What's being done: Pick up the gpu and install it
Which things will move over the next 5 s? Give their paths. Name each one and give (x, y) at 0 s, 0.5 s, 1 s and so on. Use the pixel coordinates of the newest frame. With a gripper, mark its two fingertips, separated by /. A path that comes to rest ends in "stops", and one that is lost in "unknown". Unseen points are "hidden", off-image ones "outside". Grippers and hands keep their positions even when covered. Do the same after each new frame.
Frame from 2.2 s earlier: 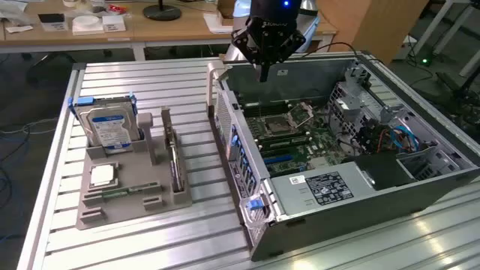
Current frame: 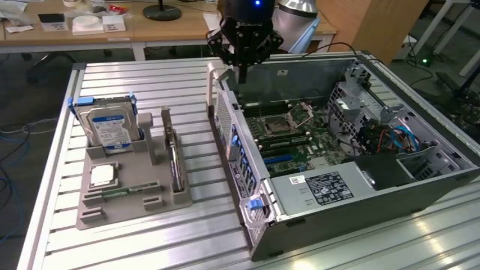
gripper: (240, 82)/(240, 82) (232, 83)/(231, 83) (223, 83)/(223, 83) (215, 84)/(214, 84) (205, 85)/(205, 85) (196, 86)/(196, 86) (186, 87)/(186, 87) (176, 87)/(176, 87) (166, 88)/(166, 88) (158, 89)/(158, 89) (158, 89)/(157, 89)

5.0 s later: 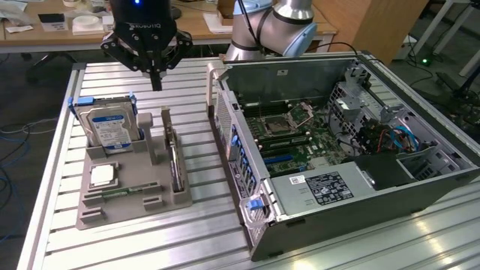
gripper: (158, 89)/(157, 89) (158, 89)/(157, 89) (158, 89)/(157, 89) (163, 89)/(151, 89) (169, 88)/(146, 89) (173, 87)/(140, 89) (173, 90)/(140, 92) (174, 97)/(141, 100) (175, 103)/(142, 107) (175, 107)/(143, 111) (176, 114)/(144, 118)

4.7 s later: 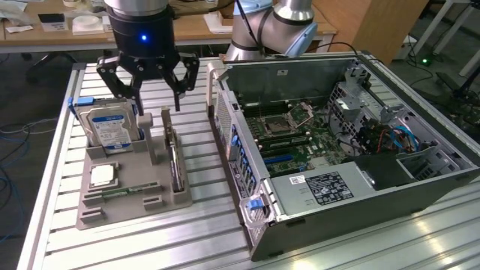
gripper: (175, 110)/(143, 113) (176, 117)/(144, 121) (177, 122)/(145, 126) (179, 125)/(147, 130) (181, 128)/(150, 133) (182, 131)/(151, 136) (182, 135)/(152, 140) (182, 138)/(153, 143) (183, 141)/(153, 146) (183, 144)/(154, 149) (183, 147)/(155, 152)

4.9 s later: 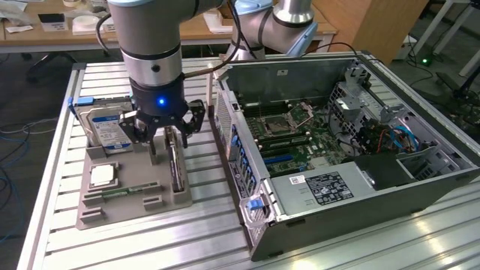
gripper: (183, 146)/(155, 152) (183, 149)/(155, 155) (184, 152)/(156, 157) (184, 153)/(156, 158) (184, 154)/(156, 159) (184, 157)/(157, 162) (184, 160)/(158, 165) (184, 162)/(158, 167) stops

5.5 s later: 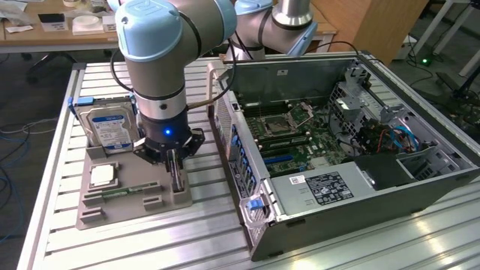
graphics card: (173, 153) (173, 153) (173, 153) (173, 153) (173, 151) (173, 147) (172, 142) (171, 135) (169, 128) (168, 121) (167, 114)
gripper: (180, 167)/(166, 170) (179, 167)/(168, 169) (178, 168)/(169, 169) (179, 167)/(170, 169) (179, 167)/(170, 169) (178, 163)/(169, 164) (177, 156)/(168, 158) (177, 149)/(167, 151) (176, 141)/(166, 143) (175, 133)/(164, 135) (174, 125)/(163, 127)

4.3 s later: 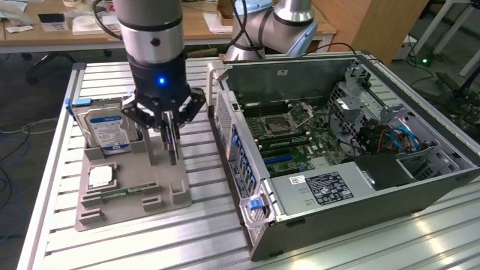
graphics card: (169, 124) (168, 117) (167, 109) (166, 101) (164, 91) (163, 80) (163, 76) (168, 73) (181, 72) (193, 72) (201, 71)
gripper: (175, 137)/(165, 138) (174, 128)/(164, 130) (173, 119)/(162, 121) (172, 110)/(161, 111) (171, 100)/(159, 101) (170, 89)/(158, 90) (170, 82)/(157, 83) (174, 82)/(161, 83) (187, 81)/(175, 82) (199, 81)/(187, 82) (209, 81)/(197, 82)

